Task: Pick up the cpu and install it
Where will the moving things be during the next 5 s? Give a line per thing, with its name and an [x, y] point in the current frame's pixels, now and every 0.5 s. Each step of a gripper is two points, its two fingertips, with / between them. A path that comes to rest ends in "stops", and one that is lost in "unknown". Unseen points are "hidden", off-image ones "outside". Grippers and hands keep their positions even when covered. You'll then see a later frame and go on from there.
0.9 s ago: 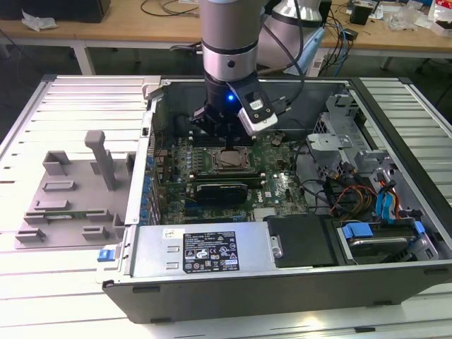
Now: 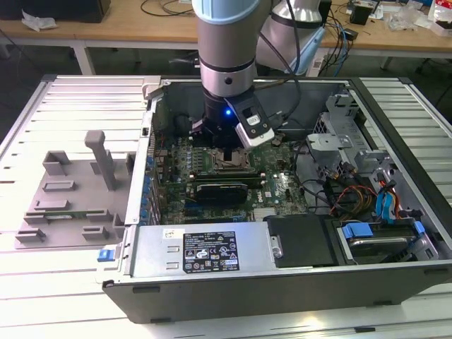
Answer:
gripper: [228, 160]/[227, 160] [226, 163]/[226, 163] [225, 166]/[225, 166] [222, 169]/[222, 169] [221, 170]/[221, 170] [221, 170]/[221, 170] [218, 172]/[218, 172] stops

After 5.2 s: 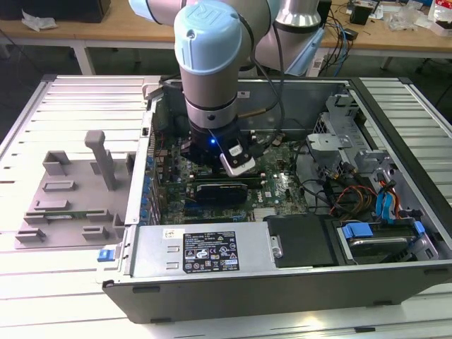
gripper: [217, 173]/[217, 173] [217, 174]/[217, 174] [214, 173]/[214, 173] [211, 172]/[211, 172] [210, 171]/[210, 171] [211, 171]/[211, 171] [211, 171]/[211, 171] [212, 170]/[211, 170] [212, 162]/[212, 162] [212, 154]/[212, 154] [215, 155]/[214, 155]

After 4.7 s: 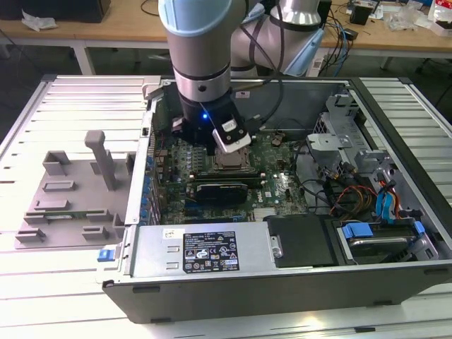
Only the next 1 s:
gripper: [212, 154]/[212, 154] [219, 157]/[219, 157] [224, 154]/[224, 154]

